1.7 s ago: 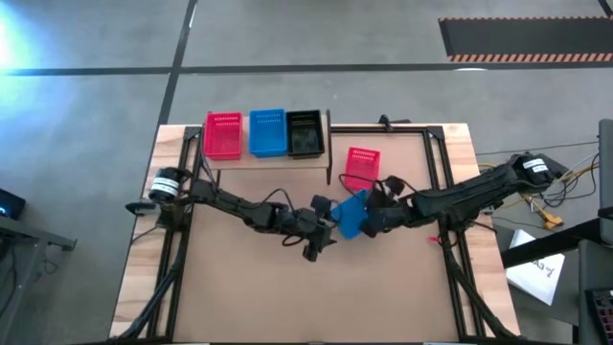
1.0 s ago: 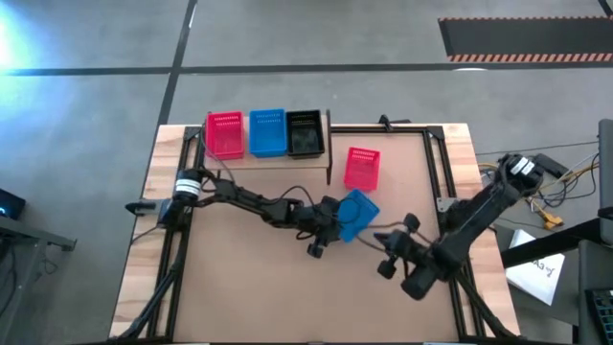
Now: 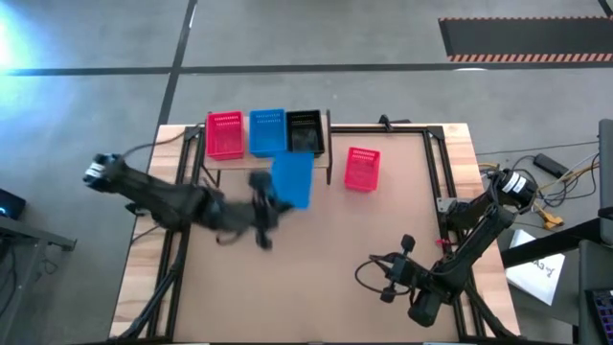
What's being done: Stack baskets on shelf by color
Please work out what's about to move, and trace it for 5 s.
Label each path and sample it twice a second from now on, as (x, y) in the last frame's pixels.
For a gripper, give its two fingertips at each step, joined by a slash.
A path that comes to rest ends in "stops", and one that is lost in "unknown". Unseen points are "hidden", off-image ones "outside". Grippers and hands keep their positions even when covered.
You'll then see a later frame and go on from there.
blue plastic basket: (292, 179) (271, 134) (268, 127) (268, 131) (265, 129) (264, 128) (264, 128) (264, 130) stops
robot's left gripper: (294, 203)/(294, 204) (273, 141)/(273, 141) (272, 136)/(273, 138) (269, 135)/(272, 146) (267, 137)/(269, 143) (267, 138)/(269, 145) (266, 136)/(269, 149) (265, 147)/(267, 153) (264, 145)/(265, 152) (223, 134)/(228, 140) (230, 139)/(233, 144)

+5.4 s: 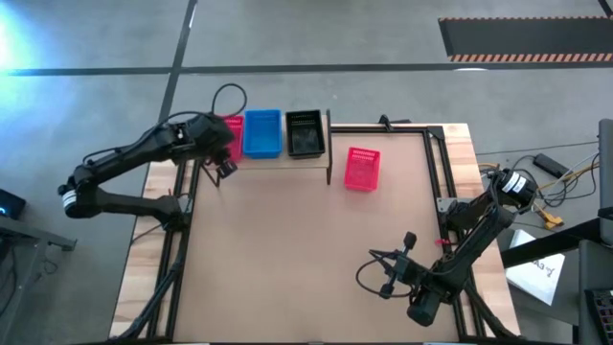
pink plastic basket: (362, 169) (362, 169) (362, 169) (362, 169) (362, 169) (362, 169) (362, 169) (362, 169) (362, 169) (354, 190) (307, 226)
robot's left gripper: (225, 142)/(229, 148) (233, 133)/(237, 139) (246, 131)/(249, 137) (242, 127)/(246, 133) (238, 134)/(242, 140) (236, 137)/(240, 143) (227, 130)/(231, 136) (245, 158)/(247, 165) (277, 211)/(278, 219) (273, 258)/(272, 267) (263, 269)/(263, 278)
robot's right gripper: (370, 252)/(370, 252) (370, 252)/(370, 252) (370, 252)/(370, 252) (358, 216)/(358, 216) (345, 134)/(345, 134) (317, 142)/(317, 142) (330, 151)/(330, 151) (371, 187)/(371, 187) (359, 190)/(361, 182) (353, 202)/(353, 201) (312, 250)/(312, 249)

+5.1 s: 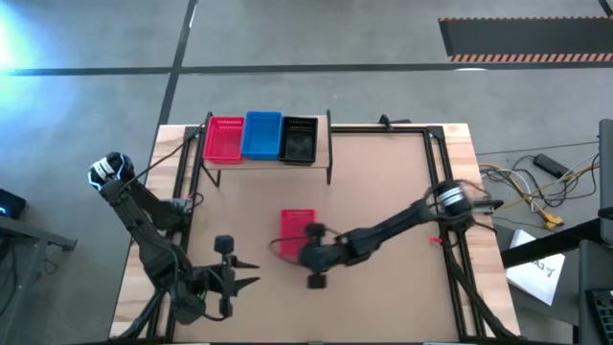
pink plastic basket: (297, 234) (265, 236) (260, 235) (261, 235) (261, 235) (261, 235) (256, 232) (235, 172) (221, 132) (222, 136) (223, 139)
robot's left gripper: (260, 268)/(260, 277) (245, 264)/(246, 272) (252, 264)/(254, 272) (265, 258)/(267, 272) (266, 254)/(268, 266) (266, 254)/(267, 258) (259, 257)/(259, 257) (240, 201)/(240, 201) (224, 151)/(224, 151) (224, 151)/(224, 151) (222, 143)/(223, 154)
robot's right gripper: (300, 254)/(300, 254) (260, 255)/(260, 253) (292, 256)/(291, 246) (321, 264)/(322, 257) stops

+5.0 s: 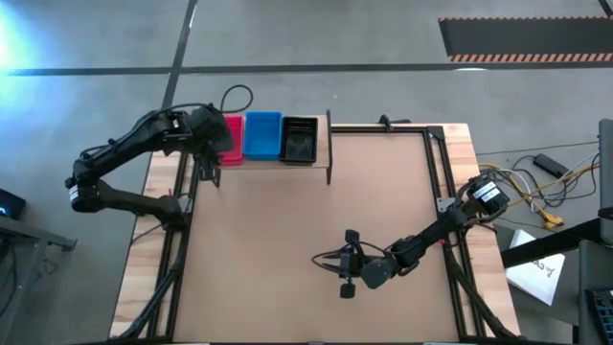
robot's left gripper: (222, 143)/(223, 154) (232, 137)/(233, 137) (246, 127)/(246, 127) (235, 133)/(235, 133) (234, 139)/(234, 139) (234, 144)/(234, 144) (235, 146)/(235, 146) (229, 129)/(229, 129) (251, 141)/(251, 141) (258, 154)/(258, 154) (249, 136)/(249, 136)
robot's right gripper: (322, 262)/(323, 258) (321, 262)/(322, 258) (321, 262)/(322, 258) (333, 190)/(334, 189) (330, 142)/(330, 142) (311, 137)/(311, 137) (316, 128)/(316, 128) (323, 135)/(323, 135) (323, 153)/(323, 153) (322, 156)/(322, 156) (316, 144)/(316, 144)

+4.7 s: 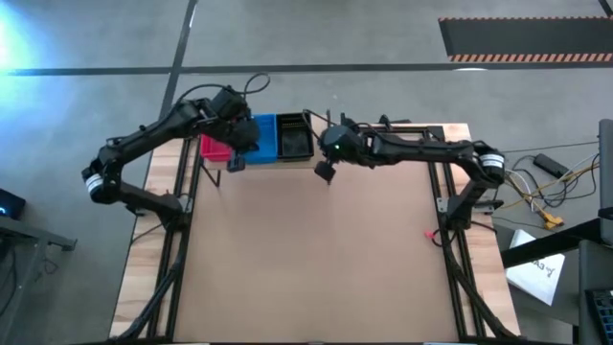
robot's left gripper: (257, 149)/(257, 149) (244, 129)/(244, 129) (231, 130)/(231, 130) (231, 146)/(231, 146) (243, 167)/(243, 167) (248, 187)/(248, 187) (244, 193)/(244, 193) (244, 191)/(244, 191) (245, 193)/(245, 193) (248, 197)/(248, 197) (249, 198)/(249, 198)
robot's right gripper: (323, 144)/(323, 144) (315, 145)/(315, 145) (321, 149)/(321, 149) (356, 201)/(356, 201) (381, 227)/(381, 227) (387, 225)/(387, 225) (387, 226)/(387, 226) (384, 217)/(384, 217) (386, 198)/(386, 198) stops

